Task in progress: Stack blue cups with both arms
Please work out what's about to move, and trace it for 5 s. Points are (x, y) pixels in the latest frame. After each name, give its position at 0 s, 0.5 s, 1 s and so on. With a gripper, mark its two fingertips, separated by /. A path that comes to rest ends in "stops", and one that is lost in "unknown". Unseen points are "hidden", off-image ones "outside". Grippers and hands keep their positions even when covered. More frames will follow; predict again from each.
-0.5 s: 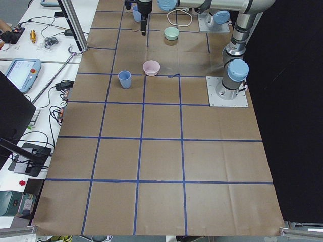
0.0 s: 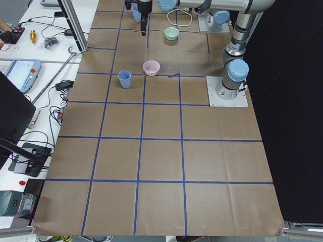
blue cup: (125, 79) (125, 79) (125, 79) (125, 79) (125, 79) (125, 79) (125, 79) (125, 75) (127, 64) (129, 53) (131, 44)
right gripper: (143, 36)/(144, 32) (143, 37)/(143, 34) (142, 39)/(142, 35) (131, 52)/(131, 48) (127, 62)/(127, 58) (125, 72)/(125, 68) (124, 77)/(124, 74) (124, 71)/(124, 70) (127, 60)/(127, 59) (129, 49)/(129, 48) (131, 39)/(131, 38)

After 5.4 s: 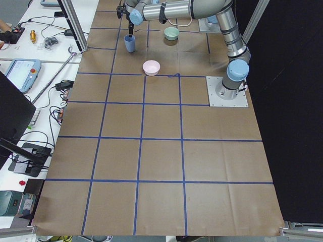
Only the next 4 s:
blue cup: hidden hidden hidden (129, 16) (129, 23) (128, 31) (129, 36) stops
right gripper: (130, 38)/(131, 34) (136, 37)/(136, 34) (142, 37)/(142, 33) (148, 36)/(148, 33) stops
left gripper: outside outside outside (127, 11)/(129, 10) (127, 17)/(129, 16) (127, 25)/(129, 24) (126, 30)/(129, 28) (125, 29)/(129, 26) outside

